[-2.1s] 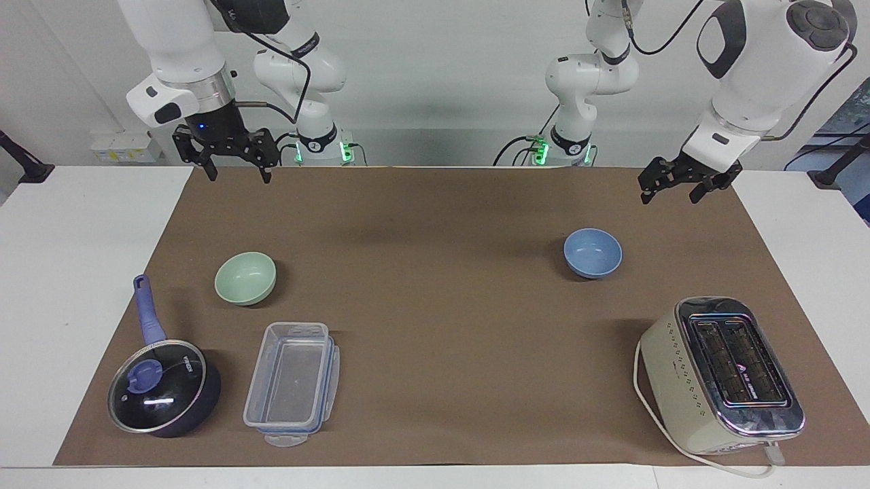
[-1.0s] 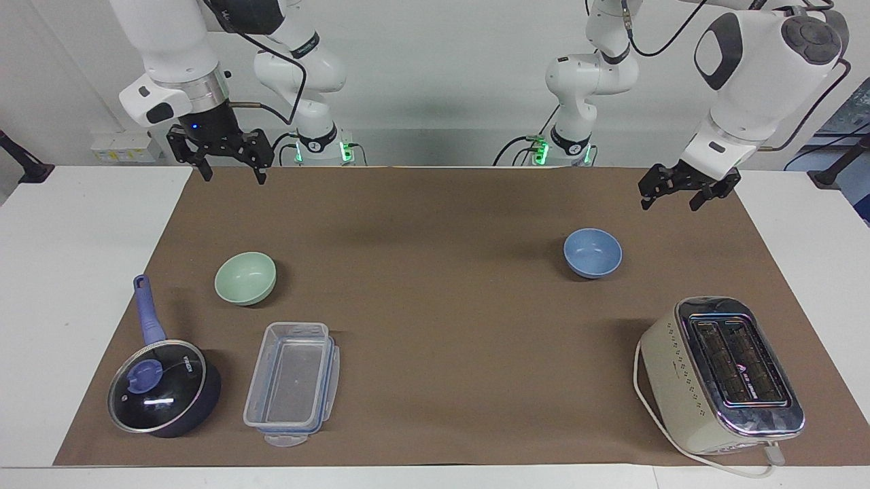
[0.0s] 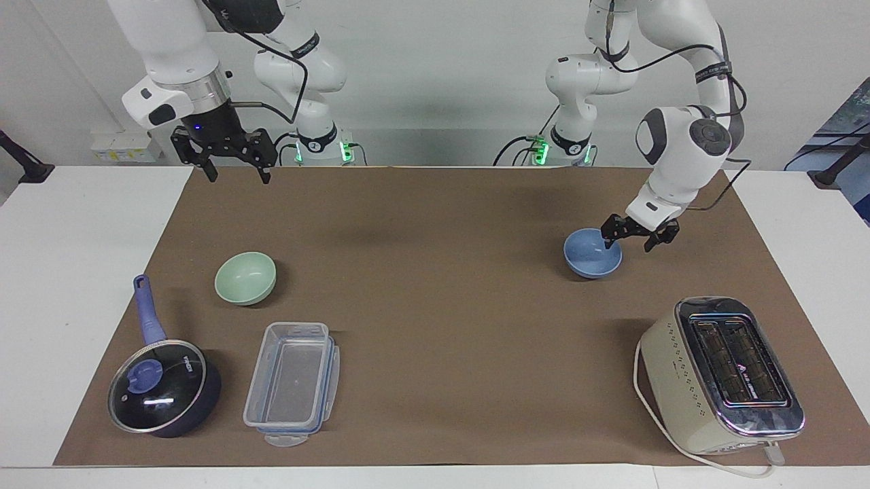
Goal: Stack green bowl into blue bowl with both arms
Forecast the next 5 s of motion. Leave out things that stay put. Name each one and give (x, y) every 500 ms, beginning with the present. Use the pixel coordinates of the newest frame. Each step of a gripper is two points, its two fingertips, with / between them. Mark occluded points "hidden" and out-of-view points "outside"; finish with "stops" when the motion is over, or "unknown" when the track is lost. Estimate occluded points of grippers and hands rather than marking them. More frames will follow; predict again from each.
blue bowl: (593, 253) (592, 253) (586, 253) (584, 242) (539, 238) (477, 244) (439, 239) stops
green bowl: (245, 278) (245, 278) (245, 278) (245, 278) (245, 278) (245, 278) (245, 278) (245, 278) (245, 278) (246, 270) (255, 242)
robot's left gripper: (608, 245)/(645, 248) (598, 255)/(629, 257) (604, 260)/(608, 260) (605, 250)/(608, 250) (562, 247)/(565, 247) (497, 253)/(500, 254) (450, 250)/(462, 251) (495, 260)/(529, 260) (572, 253)/(610, 253) (630, 220)/(676, 219) (642, 209)/(688, 207)
robot's right gripper: (217, 179)/(266, 181) (215, 179)/(264, 181) (215, 179)/(264, 181) (211, 179)/(260, 182) (198, 193)/(246, 197) (186, 231)/(231, 233) (195, 273)/(234, 273) (204, 283)/(240, 283) (208, 285)/(237, 284) (222, 281)/(223, 281) (222, 242)/(223, 242)

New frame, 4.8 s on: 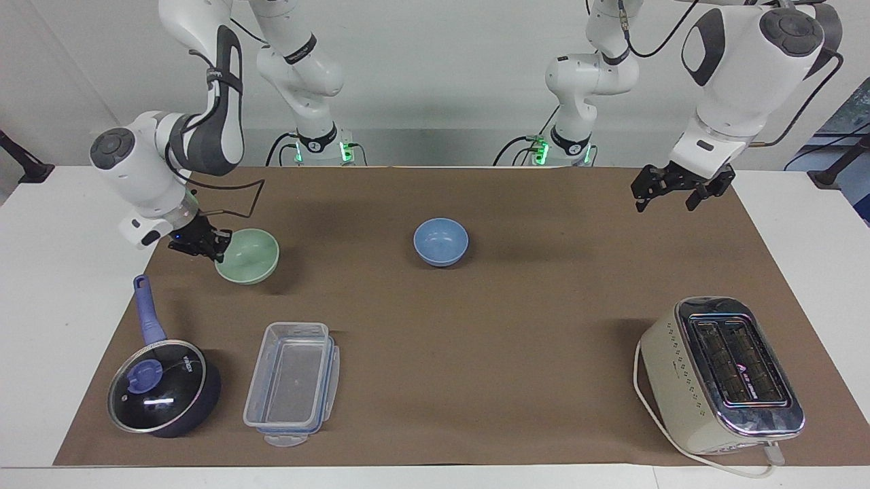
green bowl: (246, 255) (271, 217) (360, 219) (425, 221) (438, 229) (440, 234) stops
robot's right gripper: (219, 260)/(221, 260) (241, 223)/(243, 223) (330, 225)/(332, 225) (396, 228)/(397, 228) (411, 235)/(412, 235) (412, 240)/(413, 240) (413, 244)/(419, 243) (391, 243)/(426, 235) (328, 225)/(370, 222) (253, 201)/(301, 204) (228, 183)/(279, 190)

